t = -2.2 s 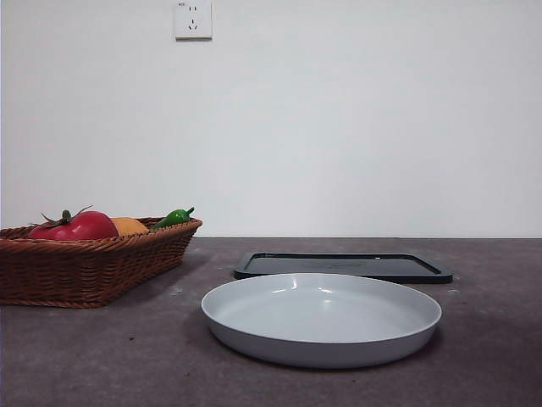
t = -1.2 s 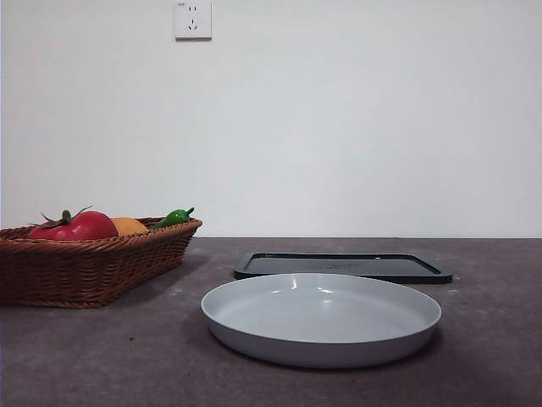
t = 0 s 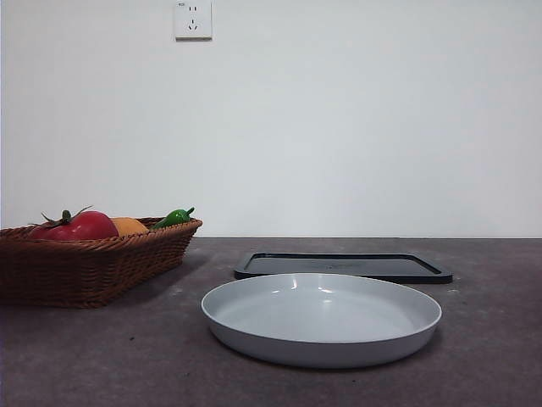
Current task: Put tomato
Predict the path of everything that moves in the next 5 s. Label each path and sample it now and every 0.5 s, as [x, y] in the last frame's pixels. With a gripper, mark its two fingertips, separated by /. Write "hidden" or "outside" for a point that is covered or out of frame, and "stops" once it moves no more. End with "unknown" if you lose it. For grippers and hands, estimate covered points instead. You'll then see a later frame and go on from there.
red tomato: [75, 244] [75, 244] [75, 244] [75, 244] [75, 244] [75, 244] [75, 244] [74, 244] [89, 218] [150, 113] [252, 122]
left gripper: outside outside [0, 30]/[35, 8] [18, 107]/[75, 84] [39, 178]/[107, 160] [49, 219]/[117, 208] [48, 241]/[118, 234] [44, 251]/[116, 247] [59, 222]/[126, 215] [117, 121]/[184, 105] [216, 132]/[287, 115]

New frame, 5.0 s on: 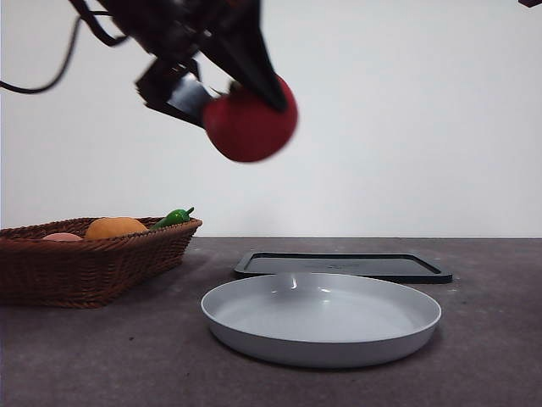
red tomato: [250, 119] [297, 225] [308, 267] [309, 276] stops
left gripper: [214, 130]/[285, 111] [261, 218]/[333, 228] [271, 259]/[342, 277] [271, 262]/[344, 274] [252, 200]/[319, 192] [130, 92]/[184, 77] [0, 10]/[44, 0] outside outside outside outside
right gripper: outside outside outside outside outside outside outside outside [384, 50]/[433, 103] [292, 180]/[354, 201] [272, 248]/[341, 249]

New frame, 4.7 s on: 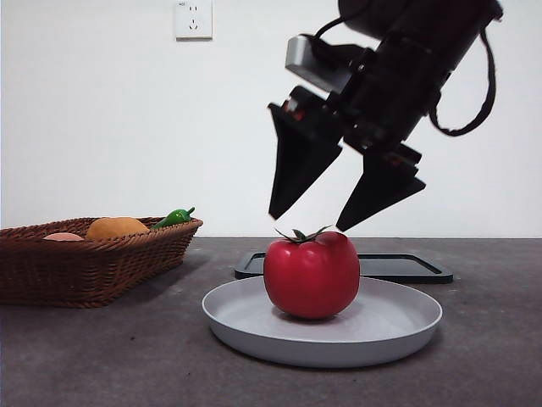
red tomato: [312, 276] [311, 275] [307, 229] [322, 155] [330, 224] [330, 241] stops
right gripper: [272, 218]/[339, 230] [272, 262]/[341, 257] [270, 240]/[339, 230] [291, 162]/[350, 161] [304, 233]/[355, 228] [309, 219]/[364, 221] [370, 44]/[418, 60] outside outside outside outside

